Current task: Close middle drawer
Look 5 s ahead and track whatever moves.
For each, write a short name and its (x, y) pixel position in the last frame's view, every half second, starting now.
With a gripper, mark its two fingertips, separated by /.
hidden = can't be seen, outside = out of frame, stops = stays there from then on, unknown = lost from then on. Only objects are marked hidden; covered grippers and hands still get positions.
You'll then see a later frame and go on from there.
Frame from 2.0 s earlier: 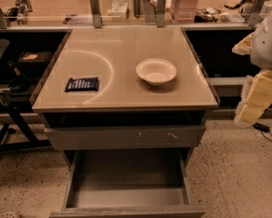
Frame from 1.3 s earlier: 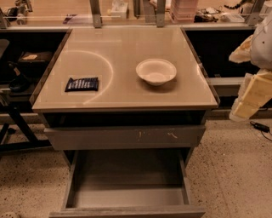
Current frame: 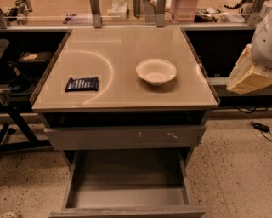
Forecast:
robot gripper: (227, 83)/(228, 89) (225, 114)/(227, 120) (218, 161)/(221, 167) (216, 178)/(218, 184) (212, 190)/(214, 195) (197, 211)/(198, 215) (190, 216)/(192, 216) outside outside outside outside

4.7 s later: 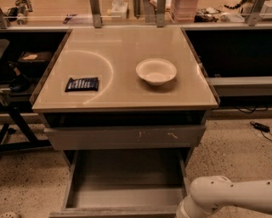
gray wooden drawer: (127, 182) (127, 182) (127, 182) (127, 176) (127, 175) (127, 175) (127, 175) (127, 174) (127, 174) (127, 173) (127, 169)
robot gripper: outside outside outside outside outside outside outside (167, 213)/(168, 216) (165, 210)/(166, 214) (163, 206)/(163, 212) (164, 201)/(162, 213)

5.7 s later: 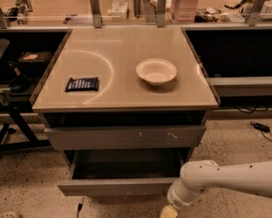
gray wooden drawer: (127, 162) (127, 161) (127, 161) (127, 161) (127, 161) (127, 161) (127, 160) (127, 160) (127, 155) (127, 151) (127, 151)
robot gripper: (167, 191)/(161, 216) (166, 193)/(160, 216) (164, 201)/(161, 215) (162, 205)/(162, 209) (164, 197)/(164, 201) (164, 190)/(164, 194) (164, 187)/(164, 191) (164, 187)/(164, 191) (167, 181)/(162, 200) (168, 176)/(160, 207) (167, 180)/(161, 202)

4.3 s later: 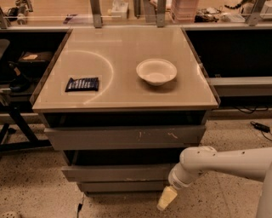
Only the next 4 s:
robot gripper: (169, 174)/(160, 208) (167, 179)/(161, 204) (166, 184)/(162, 199) (164, 187)/(164, 190) (164, 181)/(164, 184) (164, 175)/(164, 179) (164, 173)/(164, 177) (165, 172)/(163, 179) (167, 170)/(161, 185)

